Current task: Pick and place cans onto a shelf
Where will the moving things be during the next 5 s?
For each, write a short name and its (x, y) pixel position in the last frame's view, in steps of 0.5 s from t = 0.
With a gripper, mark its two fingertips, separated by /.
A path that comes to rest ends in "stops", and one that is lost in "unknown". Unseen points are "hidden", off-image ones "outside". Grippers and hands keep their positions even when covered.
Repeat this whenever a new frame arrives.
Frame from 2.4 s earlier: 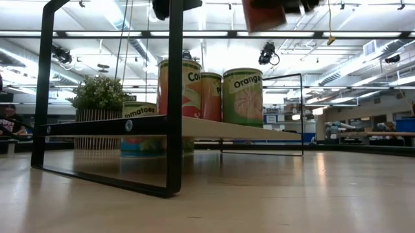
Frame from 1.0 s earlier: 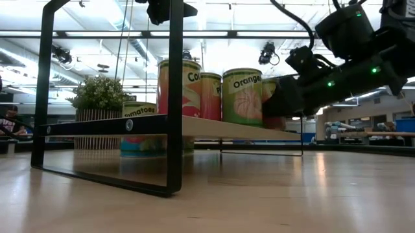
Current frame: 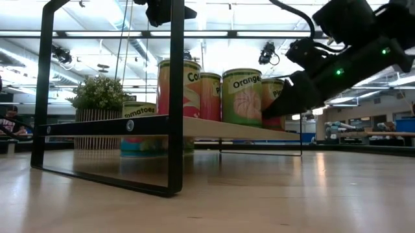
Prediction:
robot's left gripper: (197, 15)/outside (195, 17)/outside (196, 17)/outside (193, 22)/outside (193, 23)/outside (192, 25)/outside (192, 25)/outside (191, 27)/outside (166, 67)/(169, 52) (119, 98)/(119, 92) (122, 117)/(122, 112)
robot's right gripper: (261, 116)/(271, 113) (276, 116)/(284, 111) (271, 114)/(281, 107) (278, 79)/(277, 77) (228, 84)/(238, 80) (201, 107)/(224, 100) (208, 108)/(233, 99) (219, 107)/(239, 96) (247, 20)/(256, 29) (260, 21)/(268, 29) (259, 18)/(267, 28)

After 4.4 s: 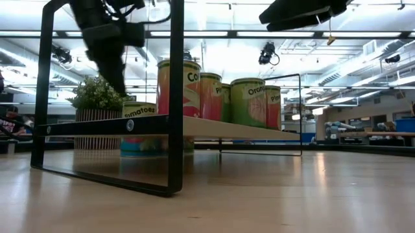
blue tomatoes can: (140, 129) (140, 129) (141, 129) (141, 127) (140, 100) (160, 47) (200, 20) (220, 10) (226, 5) (226, 6) (229, 7)
robot's left gripper: (127, 96)/(127, 90) (120, 115)/(120, 109) (140, 126)/(138, 123) (146, 126)/(146, 124) (139, 101)/(140, 96) (160, 47)/(164, 33) (196, 28)/(206, 6) (214, 15)/outside (217, 8)/outside (218, 7)/outside outside
robot's right gripper: (261, 21)/(268, 29) (259, 18)/(267, 28) (259, 19)/(267, 29) (259, 25)/(268, 33) (260, 26)/(267, 35) (255, 34)/(264, 41) (245, 22)/(261, 24) (220, 13)/(243, 2) (207, 13)/(228, 2) (209, 12)/(227, 1) (209, 18)/(228, 7)

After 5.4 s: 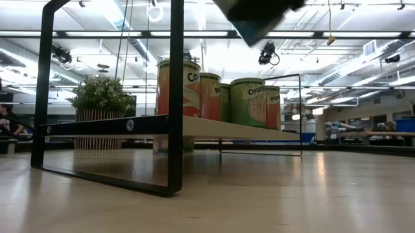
blue tomatoes can: (247, 7) (258, 3) (263, 6) (264, 14) (259, 35) (246, 72) (240, 95) (246, 95) (248, 95) (242, 96) (237, 96)
robot's left gripper: outside (201, 17)/outside (211, 8)/outside (213, 1)/outside outside outside (198, 2)/outside (196, 2)/outside (192, 9)/outside (186, 18)/outside (177, 29)/(175, 5)
robot's right gripper: (227, 17)/(244, 10) outside/(254, 9) outside (223, 1)/(234, 14) (241, 59)/(251, 66) (218, 94)/(235, 99) (222, 94)/(244, 93) (246, 36)/(267, 28) (269, 81)/(281, 68) (274, 111)/(271, 102) (258, 115)/(259, 105)

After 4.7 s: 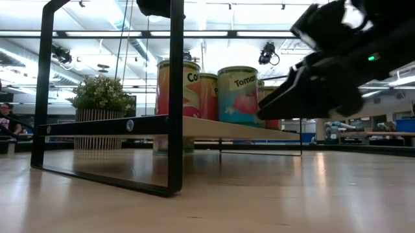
lavender peaches can: (168, 132) (168, 132) (168, 132) (168, 132) (168, 132) (168, 132) (167, 126) (163, 90) (177, 36) (199, 23) (221, 11)
robot's left gripper: (185, 19)/outside (168, 41)/(168, 27) (149, 97)/(149, 93) (156, 119)/(158, 117) (165, 117)/(166, 115) (169, 124)/(171, 124) (171, 119)/(174, 119) (162, 88)/(166, 83) (180, 22)/(177, 6) outside outside
robot's right gripper: (258, 116)/(260, 105) (265, 95)/(265, 89) (289, 47)/(282, 53) (283, 45)/(279, 51) (283, 44)/(278, 51) (282, 41)/(277, 48) (282, 41)/(277, 48) (279, 32)/(275, 41) outside/(262, 6) outside/(224, 8) outside/(215, 1)

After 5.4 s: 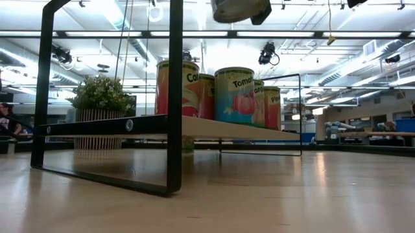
lavender peaches can: (238, 1) (240, 1) (238, 2) (243, 2) (238, 25) (225, 64) (221, 83) stops
robot's left gripper: outside outside outside outside outside outside outside outside outside (180, 37)/(177, 27) (165, 94)/(165, 91)
robot's right gripper: outside outside outside outside/(220, 0) outside/(232, 26) (210, 62)/(229, 74) (207, 83)/(229, 90) (209, 59)/(234, 56) (210, 47)/(234, 34) (212, 11)/(223, 19) outside

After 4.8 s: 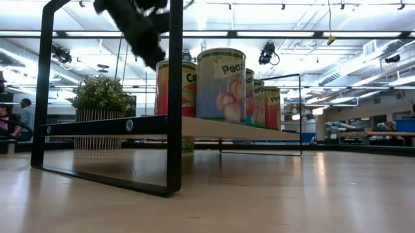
light green can: (182, 134) (182, 134) (182, 134) (185, 134) (189, 91) (194, 47) (200, 19) (202, 12) (204, 8) (204, 7) (207, 5)
robot's left gripper: (172, 78)/(170, 73) (155, 110)/(155, 107) (168, 131)/(168, 128) (186, 128)/(186, 126) (181, 110)/(179, 108) (183, 43)/(176, 32) (200, 18)/(197, 2) (198, 13)/outside (199, 10)/outside (199, 12)/outside outside
robot's right gripper: outside outside outside outside outside/(232, 0) (220, 9)/(230, 20) (207, 22)/(223, 27) (189, 24)/(212, 14) (187, 20)/(209, 10) (185, 19)/(207, 9) (189, 20)/(210, 8)

